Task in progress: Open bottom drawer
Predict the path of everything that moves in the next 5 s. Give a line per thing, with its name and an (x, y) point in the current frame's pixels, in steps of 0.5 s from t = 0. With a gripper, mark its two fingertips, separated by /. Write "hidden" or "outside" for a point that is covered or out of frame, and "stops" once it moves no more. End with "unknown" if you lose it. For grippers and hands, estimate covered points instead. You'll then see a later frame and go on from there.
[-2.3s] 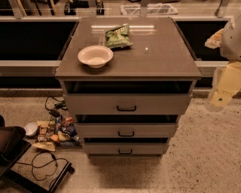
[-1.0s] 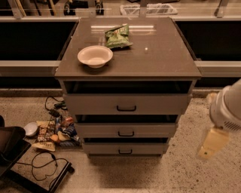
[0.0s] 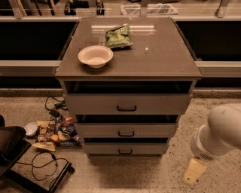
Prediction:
robot gripper with yellow fingers: (186, 183)/(196, 134) (163, 190)/(172, 148) (145, 191)/(154, 154) (143, 189)/(151, 152) (143, 184)/(149, 149) (145, 179)/(149, 145) (146, 178)/(149, 144) (147, 177)/(149, 144) (147, 177)/(148, 144) (151, 175)/(150, 143) (154, 173)/(153, 142)

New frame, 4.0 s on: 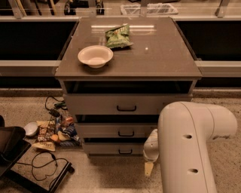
gray bottom drawer with black handle: (125, 147) (125, 147) (125, 147) (125, 147) (125, 147) (125, 147) (125, 148) (125, 150) stops
robot gripper with yellow fingers: (147, 177)/(148, 144) (151, 175)/(150, 143) (154, 173)/(153, 142) (157, 171)/(154, 142) (156, 169)/(154, 141) (153, 167)/(152, 141) (153, 168)/(152, 143) (153, 171)/(152, 146) stops

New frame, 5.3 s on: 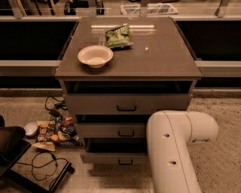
robot gripper with yellow fingers: (154, 172)/(153, 147) (154, 175)/(153, 148) (156, 177)/(153, 149) (158, 178)/(154, 150) (159, 179)/(155, 151) (159, 180)/(155, 150) (160, 182)/(155, 150) (159, 183)/(154, 149) (159, 181)/(154, 148) stops

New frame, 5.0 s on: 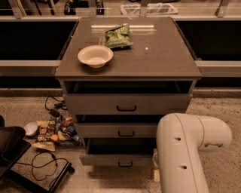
gray bottom drawer with black handle: (125, 153) (125, 154) (125, 154) (125, 155) (125, 155) (125, 155) (125, 155) (125, 156) (125, 156) (125, 158) (125, 160)
robot gripper with yellow fingers: (157, 182)/(155, 150) (158, 182)/(156, 151) (159, 183)/(157, 153) (161, 183)/(158, 155) (161, 183)/(158, 155) (161, 184)/(159, 155) (161, 184)/(159, 155) (161, 184)/(159, 156) (162, 185)/(159, 158) (162, 188)/(159, 161) (163, 190)/(160, 163)

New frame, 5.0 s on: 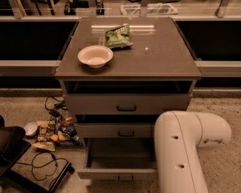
gray bottom drawer with black handle: (125, 160) (125, 160) (125, 161) (125, 162) (125, 167) (125, 168) (125, 168) stops
robot gripper with yellow fingers: (163, 190)/(160, 163) (162, 190)/(159, 163) (163, 191)/(159, 165) (163, 191)/(161, 168) (164, 191)/(162, 170) (164, 191)/(162, 172) (164, 191)/(162, 172) (164, 191)/(161, 173) (164, 191)/(161, 176) (165, 191)/(162, 180) (166, 191)/(163, 183)

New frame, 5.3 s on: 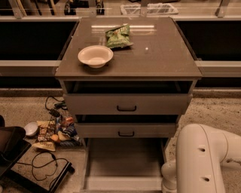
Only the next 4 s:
robot gripper with yellow fingers: (166, 191)/(163, 184) (166, 191)/(163, 185) (166, 191)/(164, 185) (166, 191)/(164, 186) (166, 191)/(164, 187) (167, 191)/(164, 187) (169, 191)/(166, 183) (176, 191)/(171, 182) (183, 191)/(180, 178)

